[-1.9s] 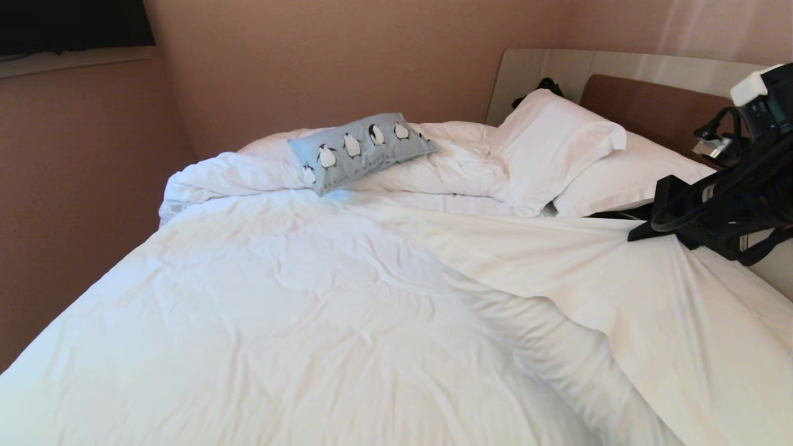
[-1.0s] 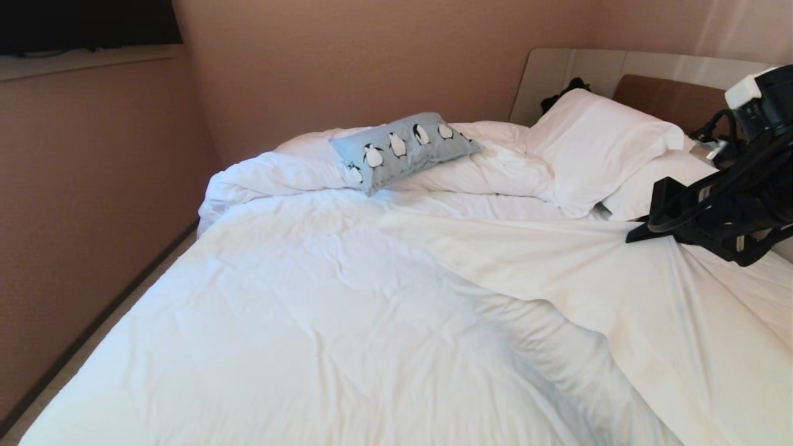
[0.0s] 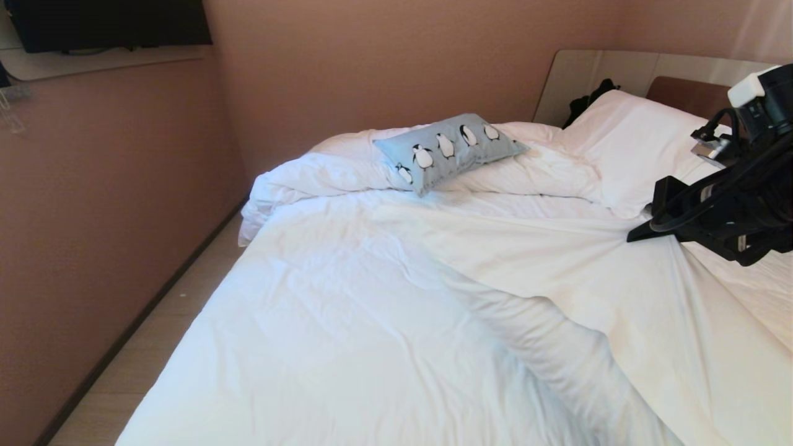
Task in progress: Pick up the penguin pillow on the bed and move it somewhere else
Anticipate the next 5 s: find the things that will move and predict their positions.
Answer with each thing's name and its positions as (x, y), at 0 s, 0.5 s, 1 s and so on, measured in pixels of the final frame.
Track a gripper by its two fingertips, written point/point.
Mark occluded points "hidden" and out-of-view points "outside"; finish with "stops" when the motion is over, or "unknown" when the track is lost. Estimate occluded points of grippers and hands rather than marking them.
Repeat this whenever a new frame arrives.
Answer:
white pillow: (632, 338) (631, 338) (627, 340) (623, 340) (615, 331) (594, 304) (541, 309) (509, 328) (523, 322) (551, 303) (524, 315)
robot's right gripper: (636, 221)/(636, 221) (636, 221)/(637, 221) (636, 221)/(637, 221) (638, 220)/(639, 220) (619, 219)/(620, 219) (597, 155)/(597, 155) (534, 154)/(535, 154) (505, 185)/(505, 185) (534, 169)/(534, 169) (579, 122)/(580, 122) (552, 156)/(552, 156)

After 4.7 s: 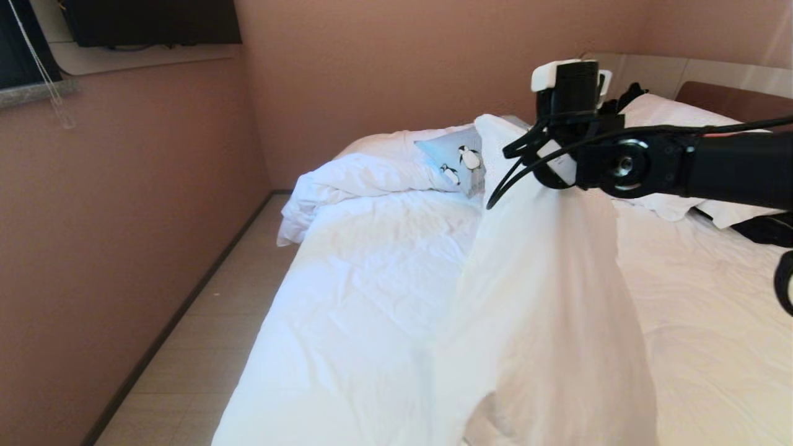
white pillow: (545, 305) (506, 325) (480, 339) stops
robot's right gripper: (572, 130)/(573, 130) (541, 171)/(541, 171) (527, 176)/(561, 180) (569, 133)/(634, 137) (709, 101)/outside outside outside stops

